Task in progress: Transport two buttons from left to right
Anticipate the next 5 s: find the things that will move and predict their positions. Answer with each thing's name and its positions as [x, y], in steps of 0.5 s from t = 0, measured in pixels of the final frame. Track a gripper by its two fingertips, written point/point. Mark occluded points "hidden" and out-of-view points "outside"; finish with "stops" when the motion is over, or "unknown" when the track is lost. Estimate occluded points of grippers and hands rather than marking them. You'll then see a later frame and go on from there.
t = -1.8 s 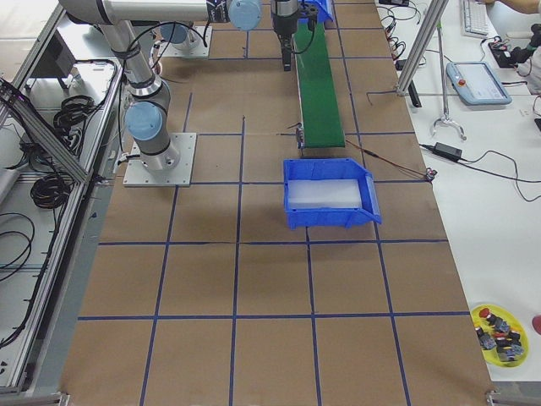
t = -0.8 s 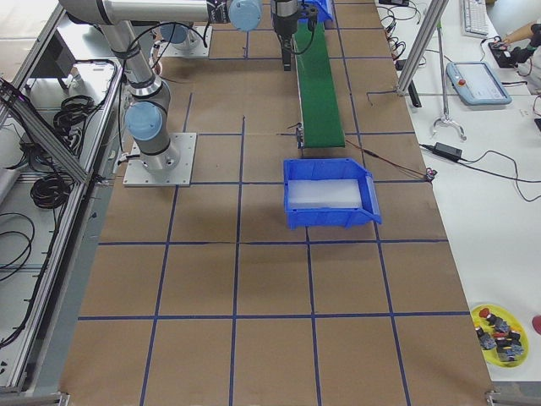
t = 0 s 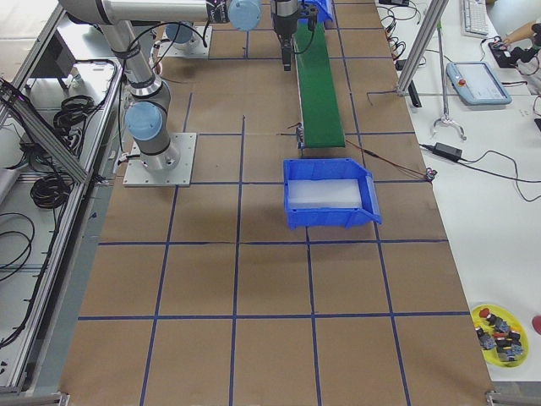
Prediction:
robot's left gripper: outside outside outside outside outside/[284, 5] [285, 3]/[285, 11] [285, 6]/[285, 13] [285, 9]/[285, 12] outside/[290, 0] outside outside

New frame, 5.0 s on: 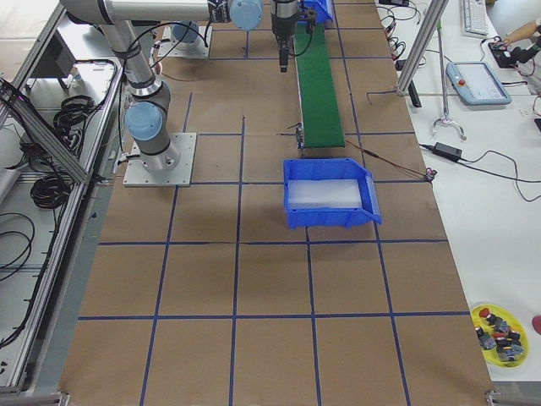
yellow push button: hidden hidden hidden [313, 36] [313, 41] [313, 44] [314, 47] [314, 50] [314, 53] [315, 56] [315, 58]
robot's left gripper: outside [311, 8]/[310, 12] [310, 27]/[310, 31] [311, 35]/[310, 40] [313, 25]/[313, 35] outside/[316, 10] outside outside outside outside outside/[303, 4]

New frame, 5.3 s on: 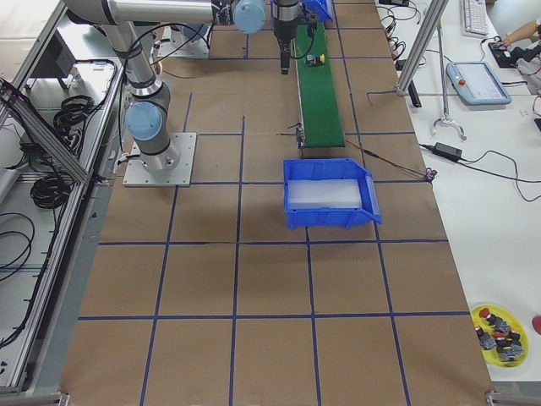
yellow push button: [315, 60] [316, 63] [317, 66] [317, 69] [317, 72] [318, 75] [318, 78] [319, 81] [319, 85] [320, 88] [320, 92]
robot's left gripper: [305, 1]/[305, 9] [306, 5]/[306, 13] [307, 9]/[307, 12] outside outside outside outside [316, 4]/[316, 7] [312, 20]/[312, 24] [310, 27]/[310, 32] [312, 24]/[312, 31]
robot's right gripper: [285, 57]/[285, 74] [285, 57]/[285, 74] [285, 58]/[285, 74] [285, 58]/[285, 74] [286, 59]/[285, 75] [288, 53]/[287, 71] [290, 53]/[289, 71] [302, 64]/[303, 81] [310, 71]/[311, 88] [316, 78]/[317, 95] [317, 78]/[318, 95]

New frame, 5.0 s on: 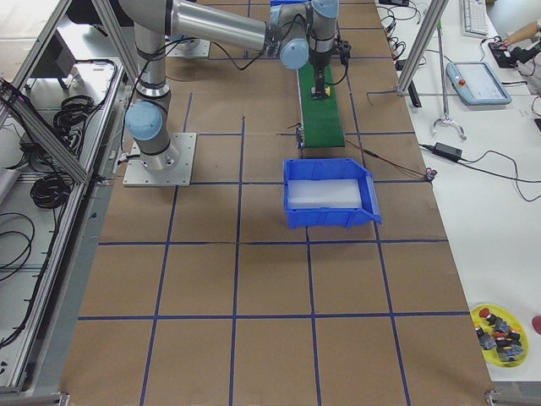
yellow push button: [320, 92] [321, 96] [322, 100] [322, 103] [323, 107] [324, 111] [327, 120] [334, 138] [341, 155] [332, 173] [319, 190]
robot's left gripper: [312, 23]/[312, 30] [317, 7]/[317, 16] outside/[305, 2] outside outside outside stops
robot's right gripper: [317, 78]/[318, 95] [316, 78]/[317, 95] [317, 81]/[318, 98] [322, 89]/[323, 106] [322, 96]/[323, 113] [320, 102]/[321, 118] [322, 113]/[323, 121] [335, 117]/[335, 124] [339, 150]/[341, 158] [327, 178]/[328, 188] [316, 189]/[318, 199]

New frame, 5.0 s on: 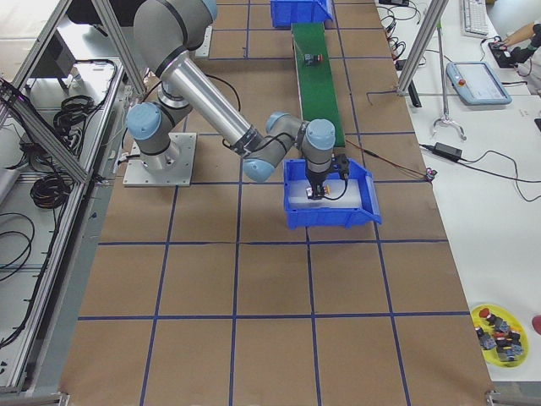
red push button: [314, 59] [314, 62] [314, 65] [314, 68] hidden hidden hidden hidden [317, 83] [318, 86] [318, 90]
robot's right gripper: [315, 190]/[317, 199] [311, 193]/[312, 202] [309, 194]/[310, 203] [310, 187]/[312, 207] [321, 177]/[324, 198] [337, 145]/[340, 166] [336, 108]/[338, 127] [330, 80]/[332, 96] [326, 79]/[328, 95] [321, 84]/[323, 100] [321, 86]/[323, 103]

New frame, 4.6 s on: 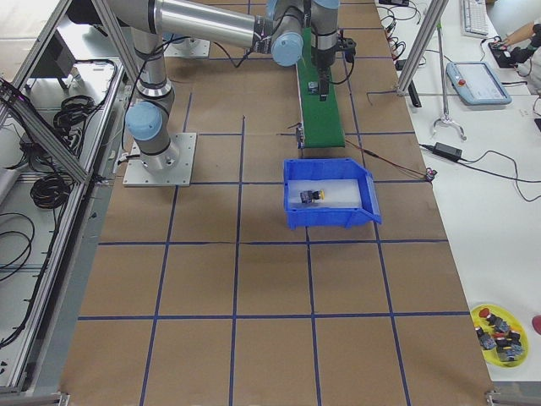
red push button: [318, 87] [318, 91] [318, 94] [319, 97] [320, 100] [320, 103] [320, 106] [321, 109] [321, 113] [326, 113] [332, 113]
robot's right gripper: [321, 84]/[323, 100] [322, 86]/[323, 103] [322, 91]/[325, 108] [323, 95]/[325, 112] [323, 94]/[325, 112] [322, 96]/[324, 114] [321, 98]/[323, 115] [321, 100]/[323, 117] [320, 103]/[321, 121] [319, 110]/[320, 122] [322, 109]/[323, 117]

